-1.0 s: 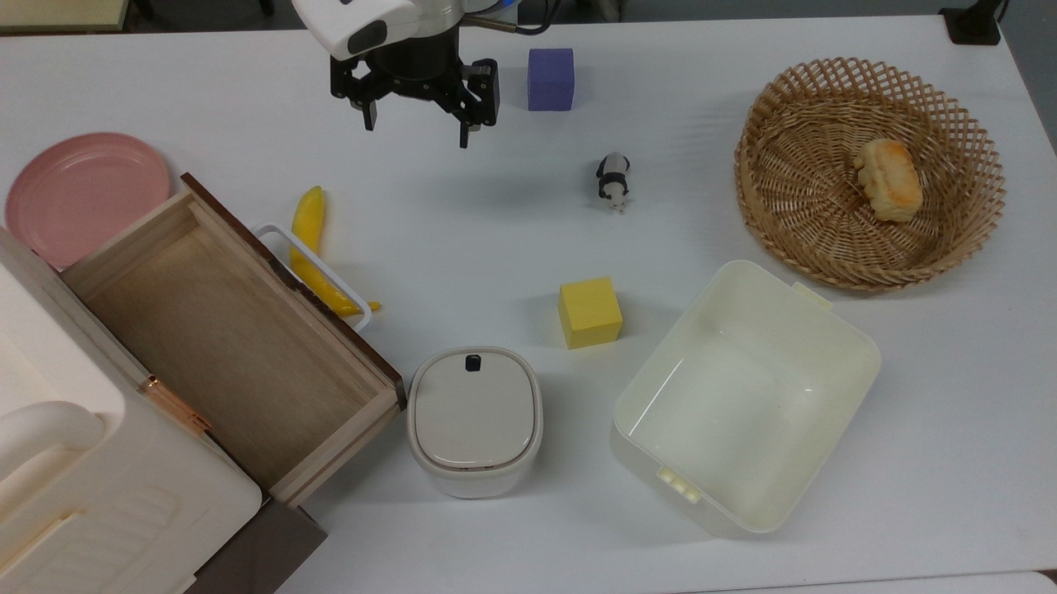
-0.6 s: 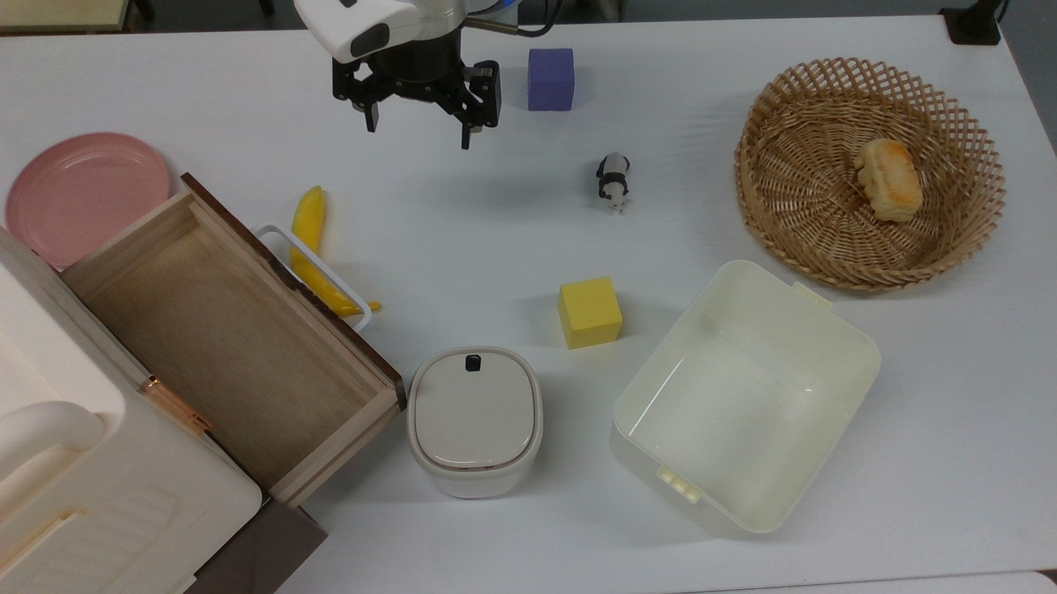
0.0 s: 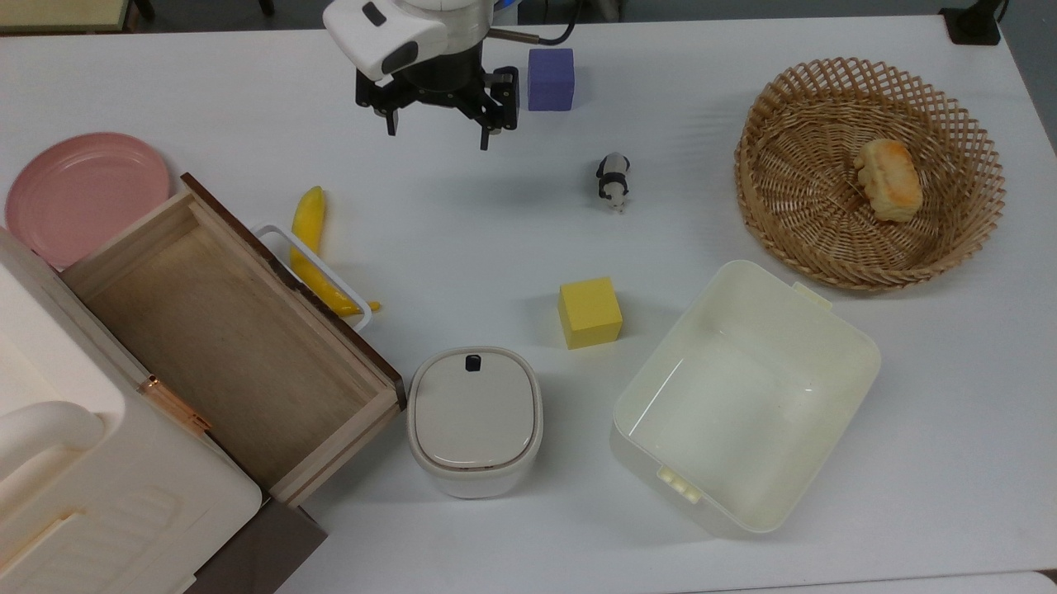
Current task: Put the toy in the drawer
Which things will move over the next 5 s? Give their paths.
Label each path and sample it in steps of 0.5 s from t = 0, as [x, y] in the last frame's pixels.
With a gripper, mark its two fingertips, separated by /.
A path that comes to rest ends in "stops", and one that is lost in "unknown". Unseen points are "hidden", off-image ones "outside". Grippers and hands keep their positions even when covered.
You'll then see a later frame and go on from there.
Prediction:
black and white toy panda: [613, 180] [613, 180] [613, 180] [613, 180] [613, 180] [587, 175] [499, 190] [361, 236] [246, 279] [223, 320] [223, 349]
gripper: [396, 131]/[481, 143] [439, 140]/[518, 146] [496, 141]/[569, 145] [566, 175]/[628, 179] [595, 187]/[634, 189] [596, 185]/[624, 186] [480, 182]/[515, 186] [340, 243]/[377, 252] [215, 275]/[246, 289] [206, 320]/[234, 337] [186, 309]/[235, 340]

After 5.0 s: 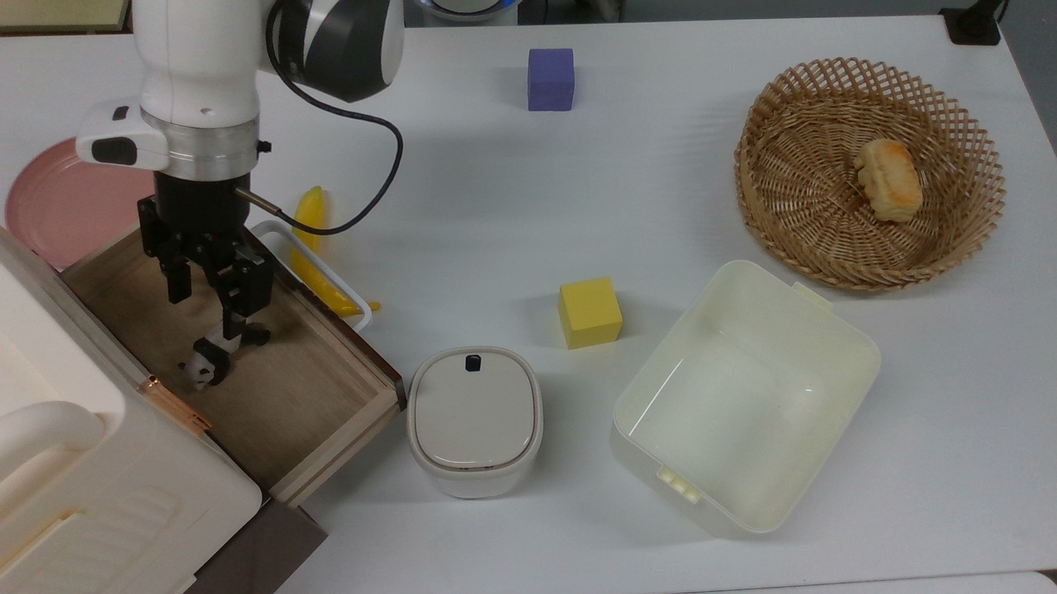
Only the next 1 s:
gripper: [185, 309]/[234, 340] [212, 231]/[286, 268] [351, 121]/[441, 136]

